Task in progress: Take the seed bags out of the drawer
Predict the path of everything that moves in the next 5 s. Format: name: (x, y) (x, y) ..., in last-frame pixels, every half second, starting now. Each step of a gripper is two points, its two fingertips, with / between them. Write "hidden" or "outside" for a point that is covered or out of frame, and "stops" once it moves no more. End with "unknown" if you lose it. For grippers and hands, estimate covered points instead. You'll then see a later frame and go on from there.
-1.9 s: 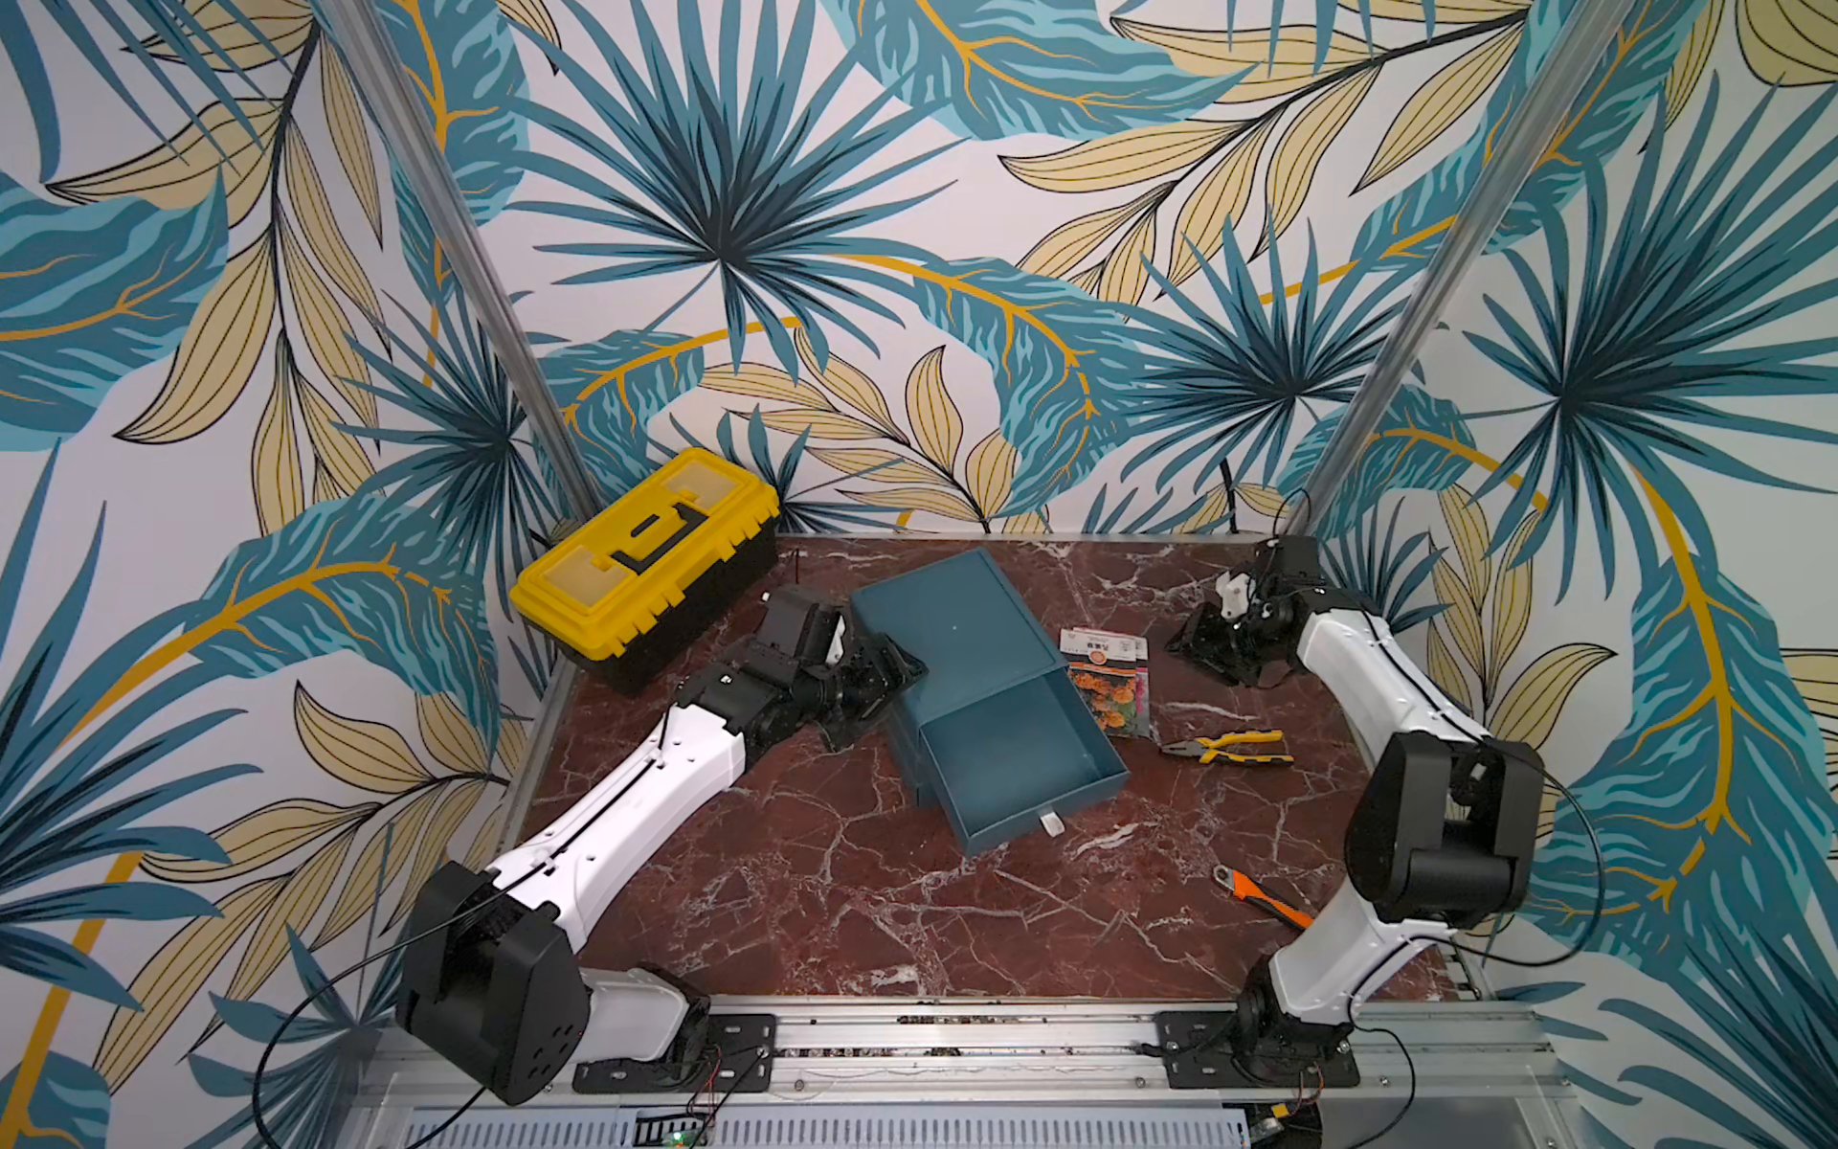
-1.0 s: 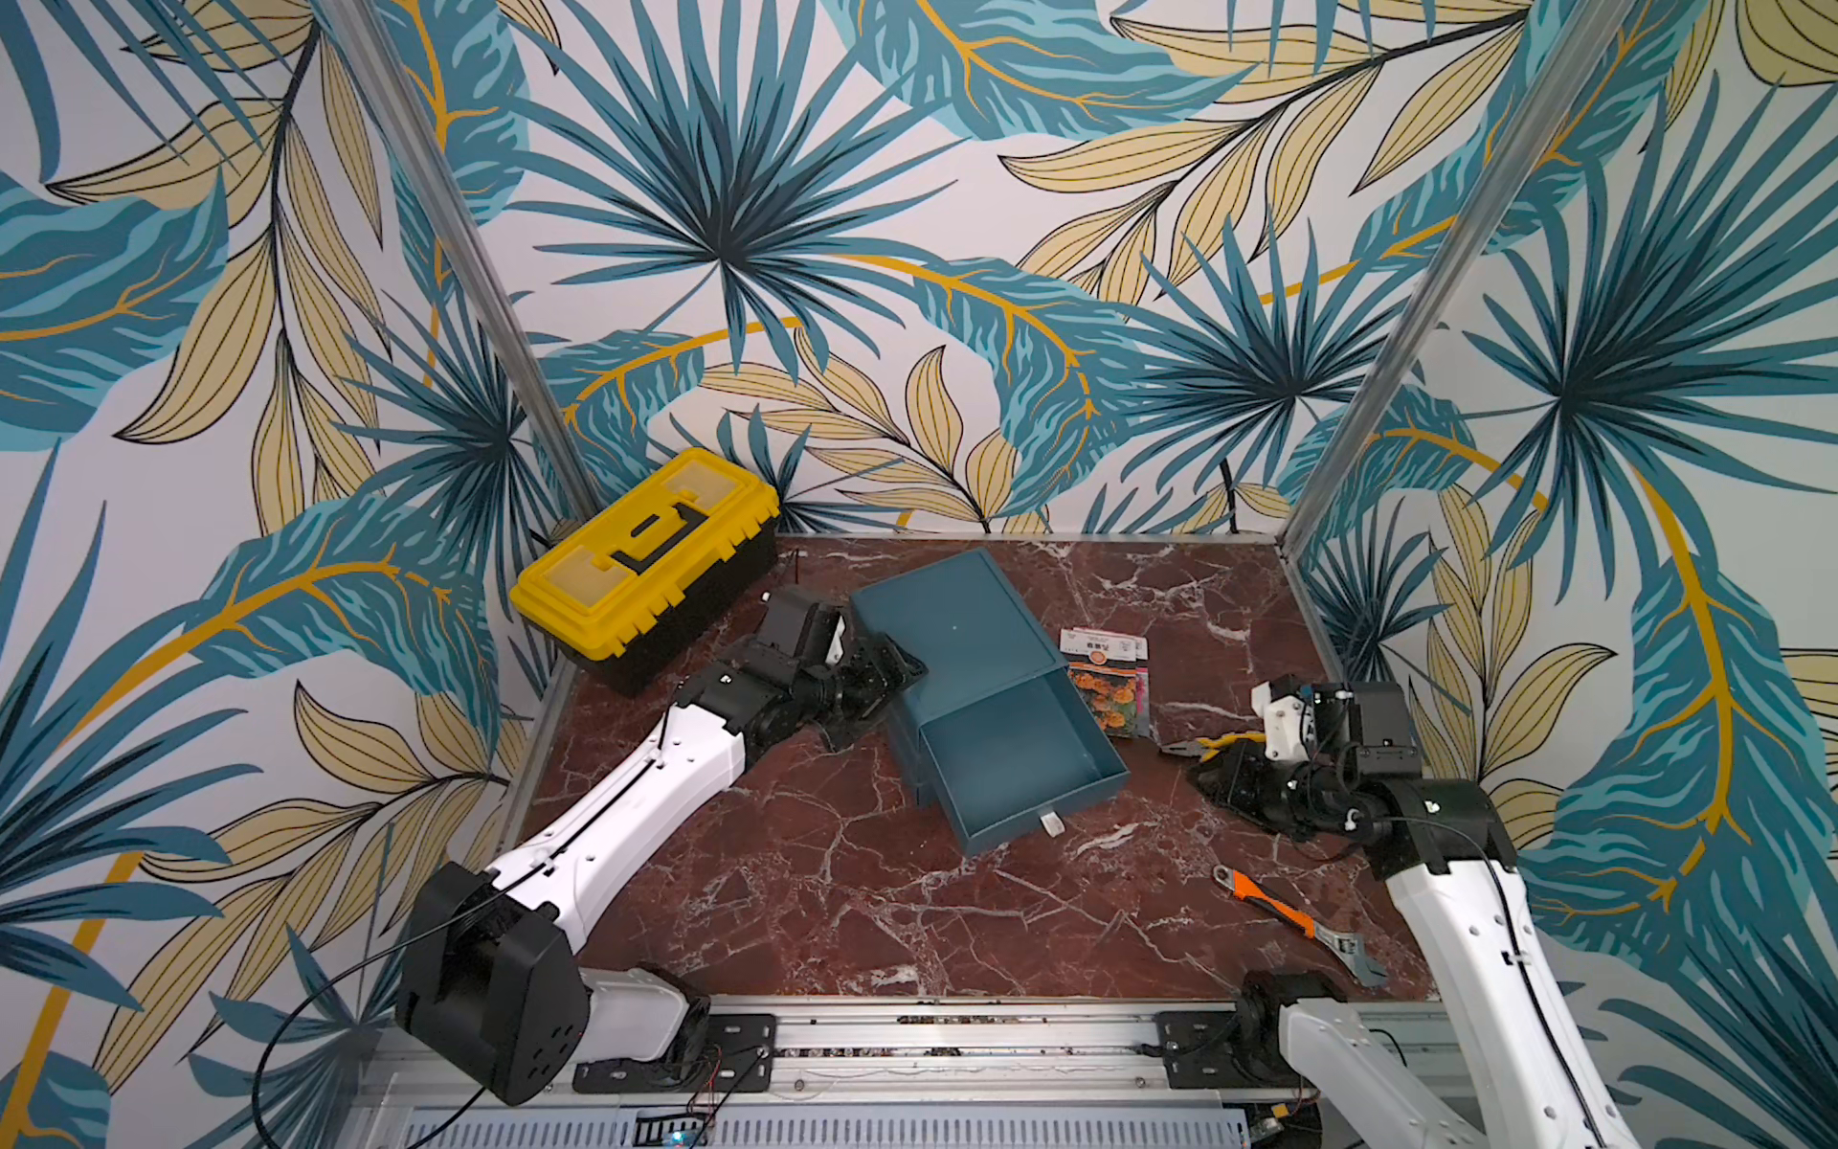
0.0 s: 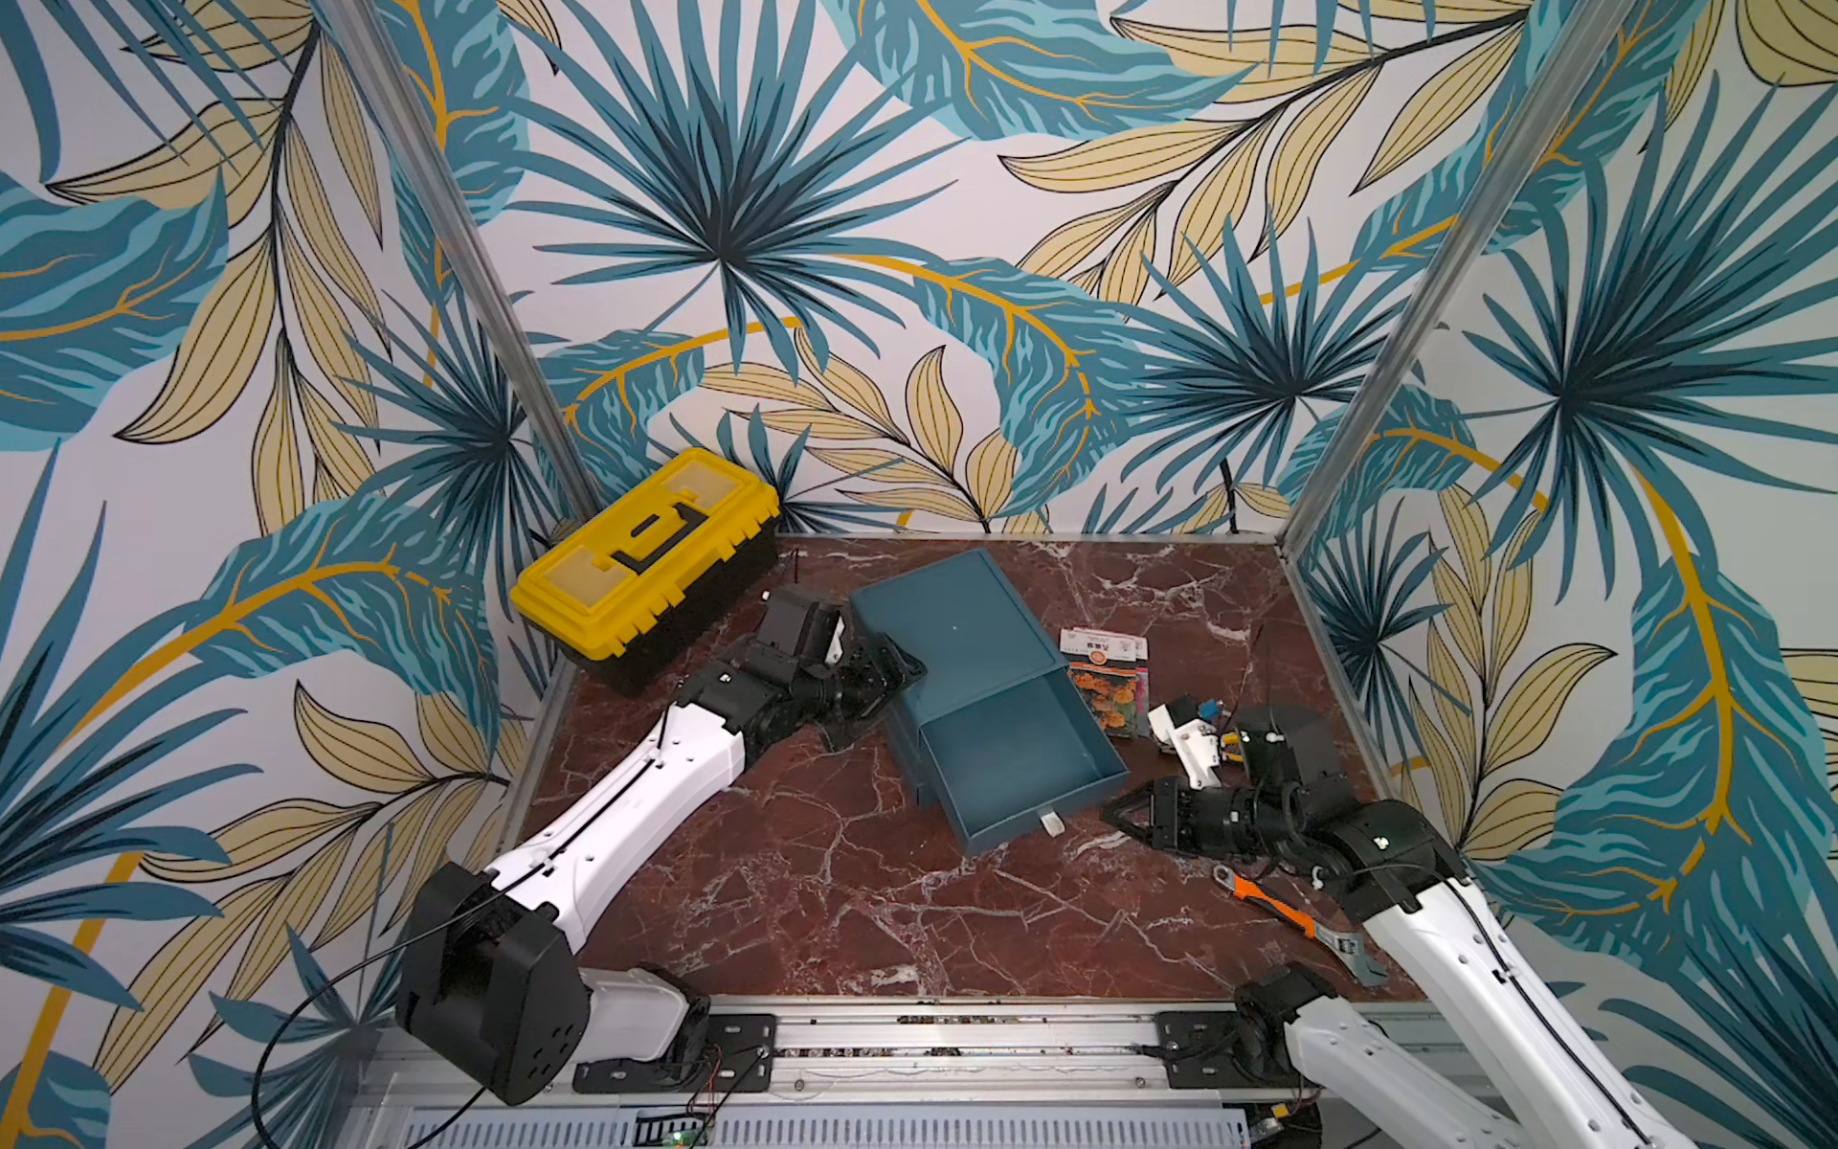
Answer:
empty teal drawer: (1020, 758) (1008, 733) (992, 701) (969, 662) (954, 650) (939, 638) stops
robot's right gripper: (1101, 812)/(1109, 814) (1075, 787)/(1083, 789) (1044, 753)/(1052, 756) (1027, 711)/(1035, 715) (1009, 688)/(1017, 692) (1009, 687)/(1021, 694) (1020, 731)/(1038, 749) (998, 712)/(1008, 730) (992, 720)/(999, 734) (989, 717)/(994, 728) (989, 716)/(991, 721)

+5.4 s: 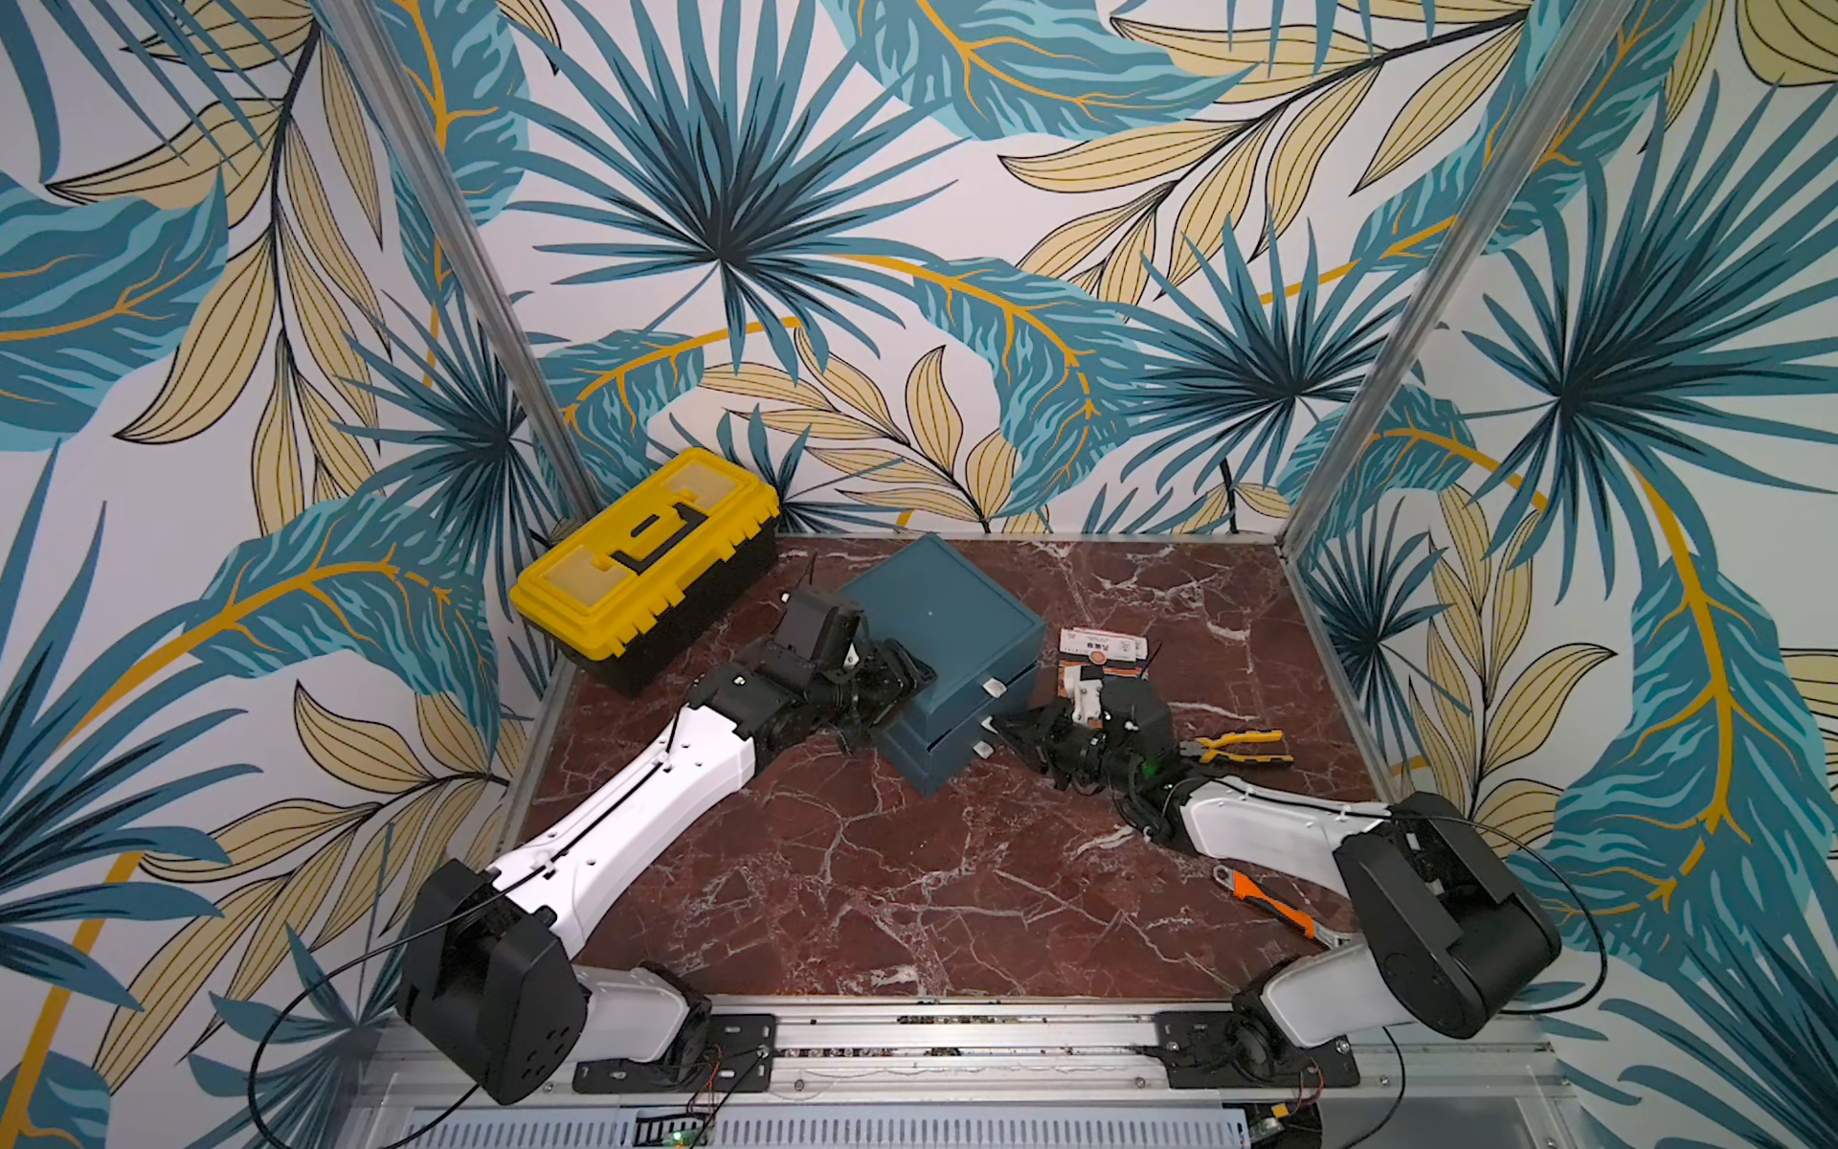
teal drawer with seed bags: (945, 675) (973, 708) (991, 730) (1005, 744) stops
seed bag with orange flowers: hidden (979, 707) (994, 727) (1008, 741) stops
robot's right gripper: (994, 721)/(995, 723) (1022, 748)/(1023, 750) (1042, 781)/(1043, 783) (1061, 796)/(1062, 798) (1065, 800)/(1067, 802) (1069, 804)/(1070, 806) (1068, 803)/(1081, 821) (1102, 803)/(1126, 822) (1081, 733)/(1114, 734) (1045, 762)/(1081, 752) (1010, 765)/(1046, 750)

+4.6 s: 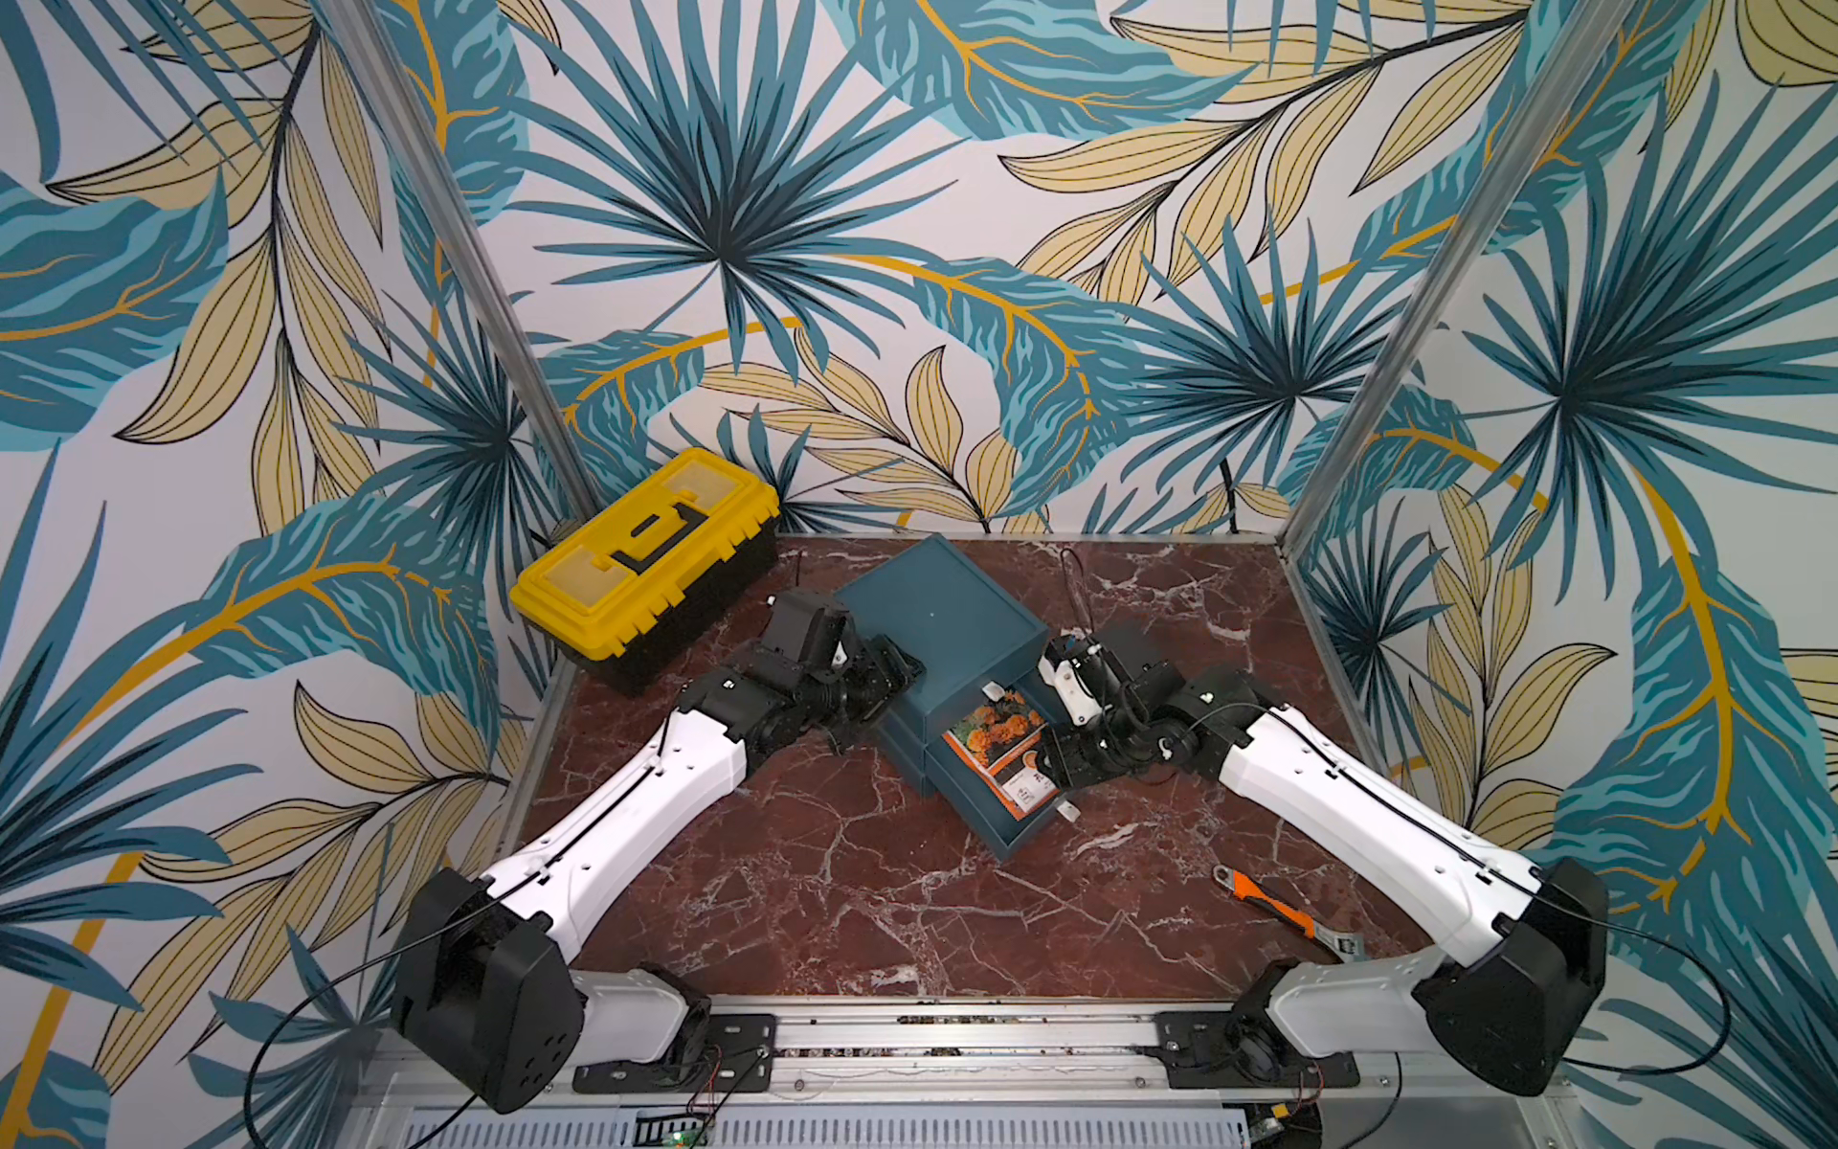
robot's right gripper: (1039, 764)/(1074, 753) (1007, 764)/(1045, 749) (1007, 762)/(1052, 750) (1021, 748)/(1069, 740) (1012, 752)/(1060, 744) (1005, 757)/(1050, 752) (1008, 734)/(1052, 735) (1032, 718)/(1073, 729) (1078, 718)/(1116, 734) (1086, 754)/(1121, 770) (1081, 757)/(1107, 771)

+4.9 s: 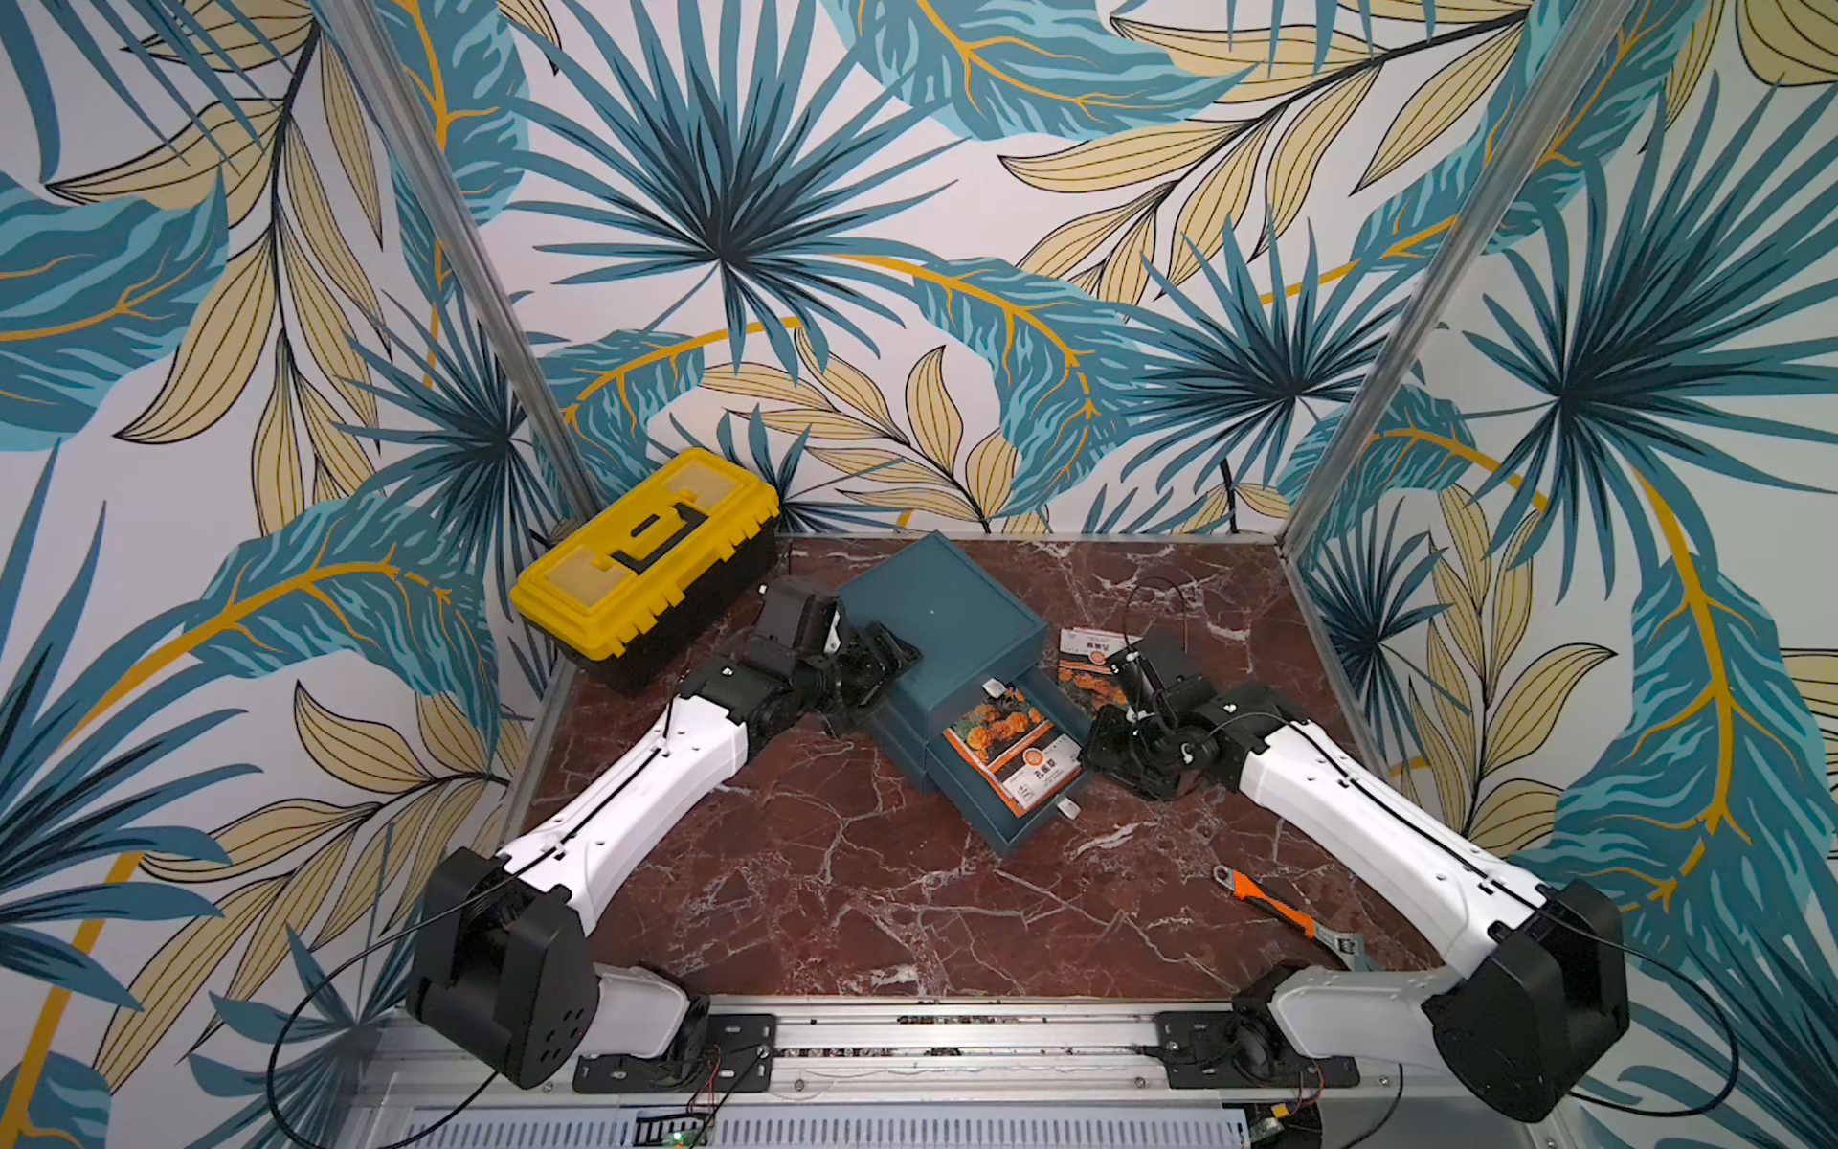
robot's right gripper: (1082, 756)/(1110, 772) (1087, 758)/(1103, 767) (1089, 762)/(1098, 768) (1092, 765)/(1097, 768) (1093, 767)/(1098, 770) (1096, 771)/(1101, 774) (1099, 772)/(1106, 777) (1087, 767)/(1115, 783) (1095, 719)/(1129, 735) (1051, 694)/(1077, 708) (1048, 639)/(1060, 647)

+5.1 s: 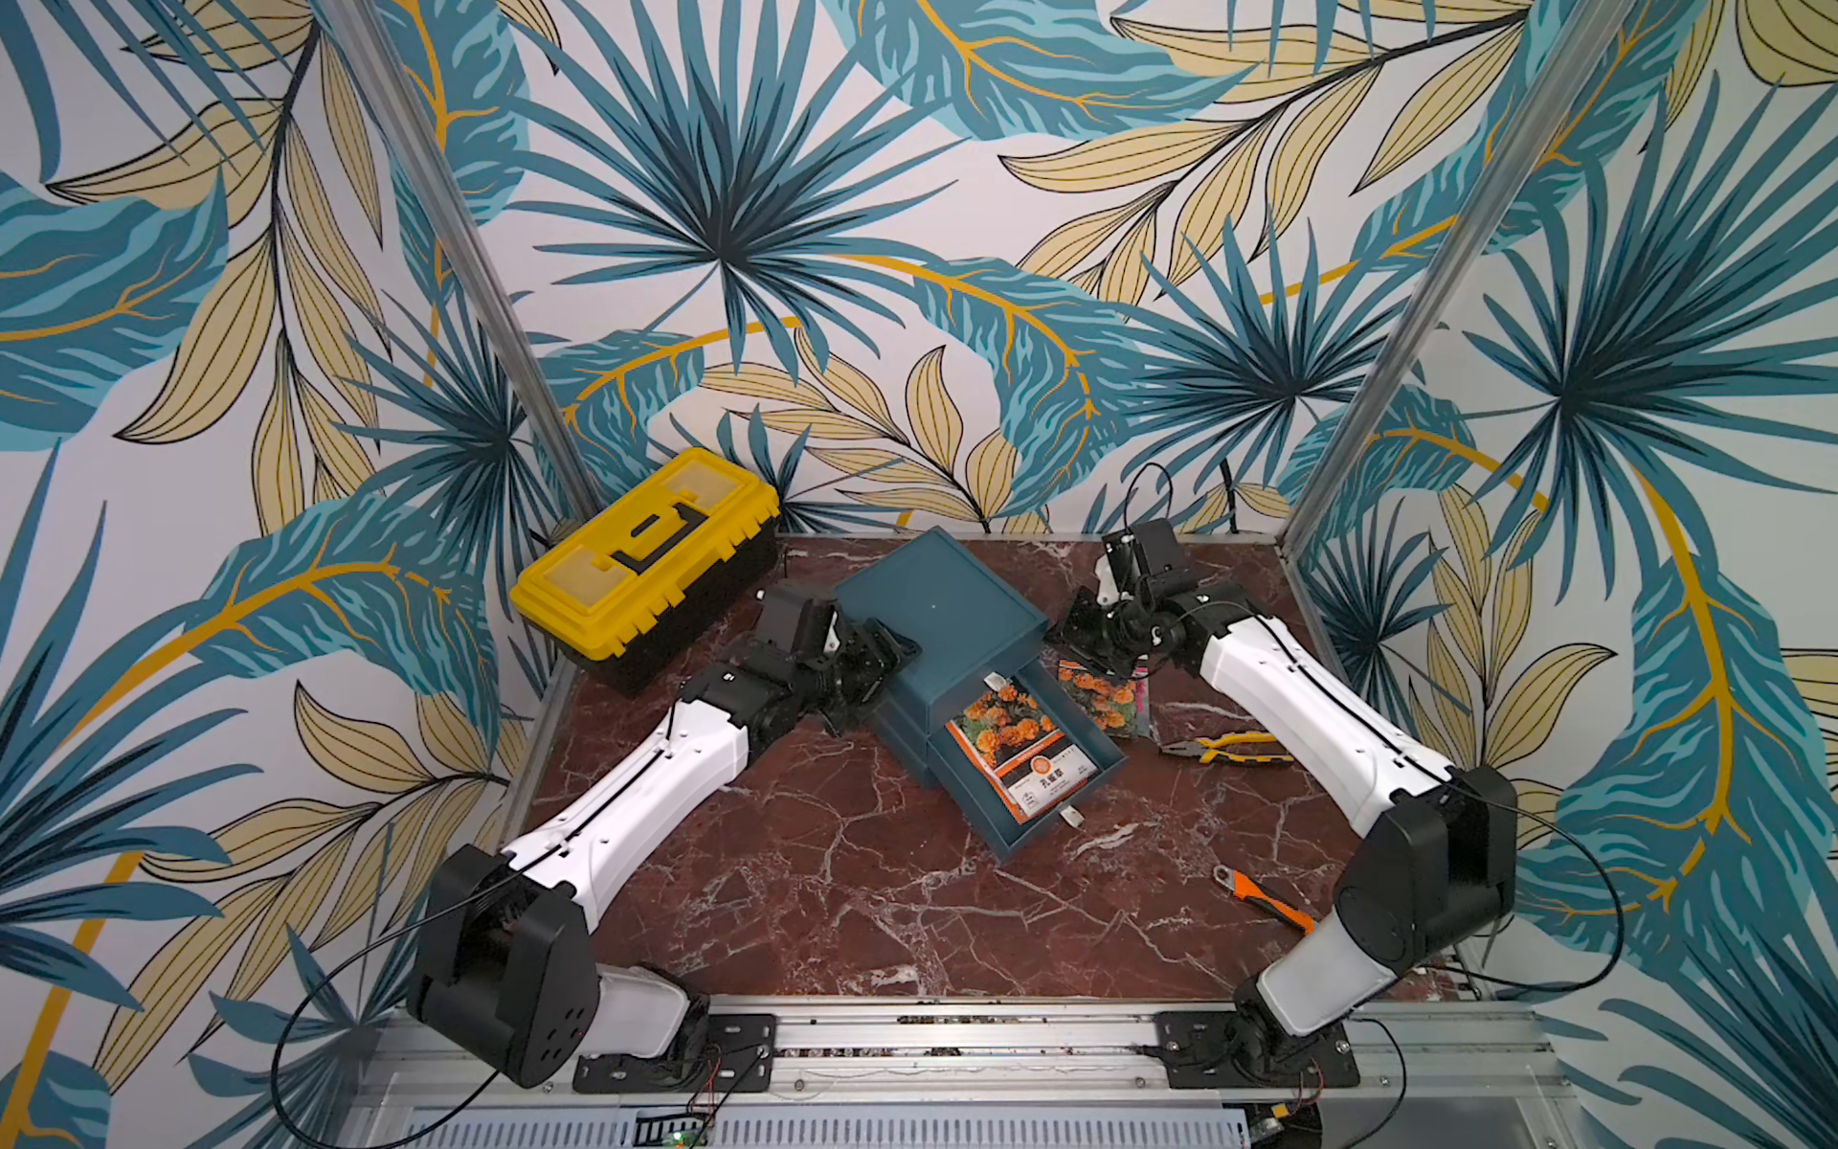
robot's right gripper: (1046, 637)/(1057, 644) (1018, 617)/(1029, 625) (1044, 639)/(1071, 651) (1022, 710)/(1068, 710) (1020, 731)/(1061, 722) (1011, 732)/(1054, 722) (1003, 733)/(1048, 723) (1000, 731)/(1046, 723) (1022, 712)/(1073, 708) (1012, 712)/(1063, 704) (1003, 718)/(1048, 713)

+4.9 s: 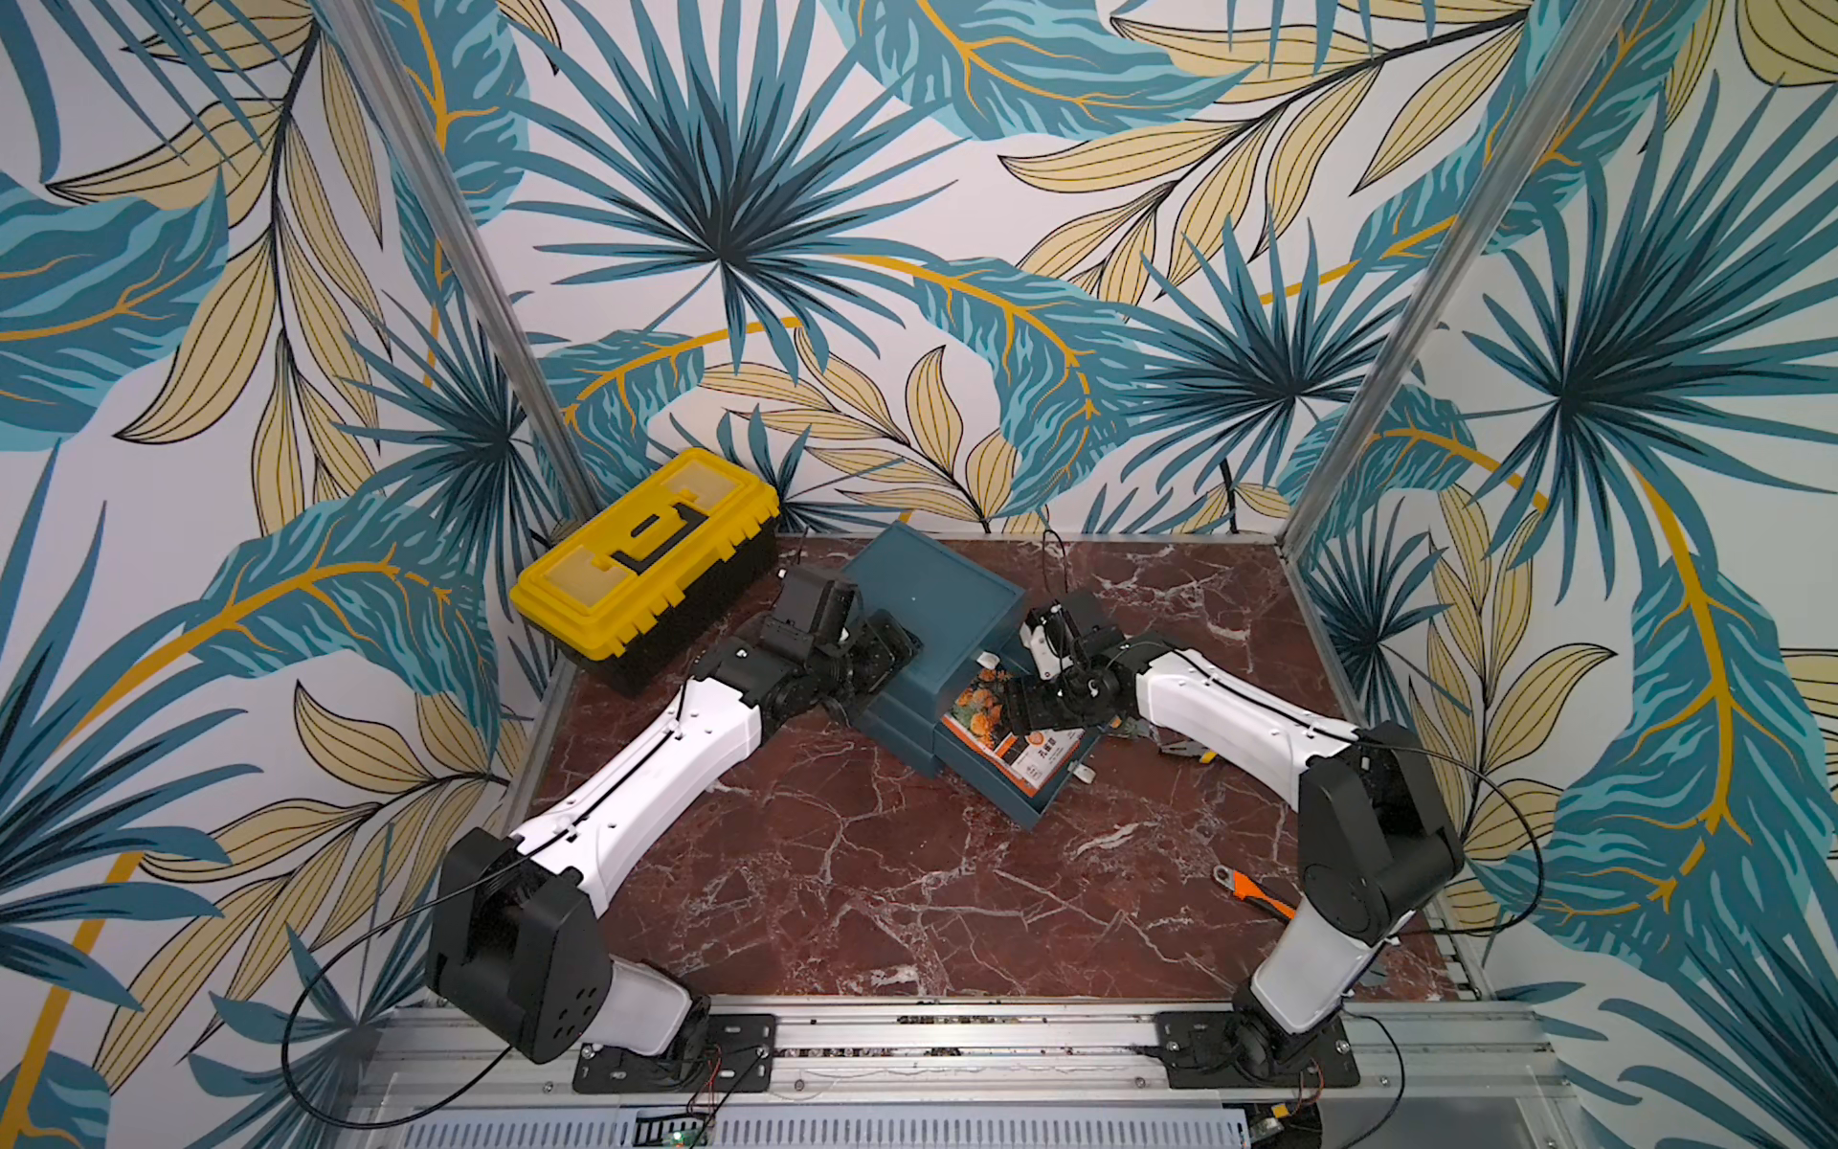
seed bag with orange flowers: (1014, 730) (1011, 732) (1011, 732) (1006, 735) (1000, 740) (993, 745) (988, 750) (1011, 732) (1025, 718) (1087, 706) (1141, 644)
robot's right gripper: (1003, 718)/(1052, 712) (999, 715)/(1043, 714) (1009, 713)/(1061, 709) (1001, 719)/(1042, 715) (1000, 725)/(1023, 724) (999, 731)/(1007, 731) (1005, 727)/(1007, 727) (1038, 715)/(1040, 715) (1054, 701)/(1056, 702) (1120, 698)/(1121, 699) (1191, 636)/(1191, 637)

